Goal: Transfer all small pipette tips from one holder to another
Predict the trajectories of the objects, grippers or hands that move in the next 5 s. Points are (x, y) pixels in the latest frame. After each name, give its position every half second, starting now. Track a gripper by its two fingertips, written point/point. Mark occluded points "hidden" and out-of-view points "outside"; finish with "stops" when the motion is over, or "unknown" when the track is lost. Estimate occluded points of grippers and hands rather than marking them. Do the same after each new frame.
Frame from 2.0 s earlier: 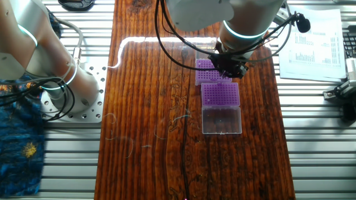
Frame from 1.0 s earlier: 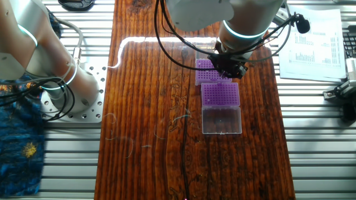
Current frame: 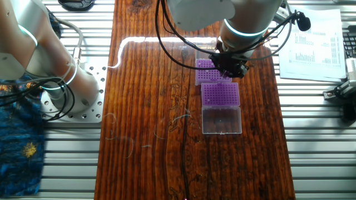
gripper: (224, 76)/(224, 76) (222, 76)/(223, 77) (222, 76)/(224, 78) (225, 77)/(230, 80) (224, 89)/(229, 91) (213, 95)/(219, 98) (209, 96)/(214, 99) (206, 97)/(211, 100) stops

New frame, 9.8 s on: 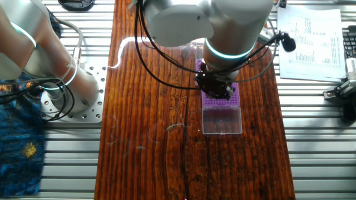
small clear pipette tip: (209, 97) (210, 88) (212, 77) (213, 73) (212, 73) (210, 74) (208, 74) stops
gripper: (211, 96)/(211, 96) (211, 85)/(212, 86) (214, 73)/(215, 73) (215, 70)/(215, 71) (213, 72)/(214, 72) (211, 73)/(211, 73) (211, 74)/(211, 75) stops

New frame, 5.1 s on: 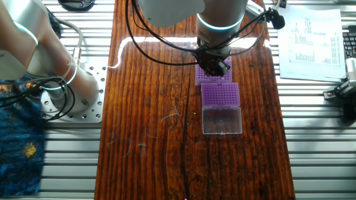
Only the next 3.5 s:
gripper: (208, 74)/(208, 75) (207, 75)/(208, 76) (207, 75)/(208, 76) (209, 74)/(213, 77) (221, 79)/(221, 79) (226, 91)/(226, 91) (227, 95)/(227, 95) (227, 95)/(227, 95)

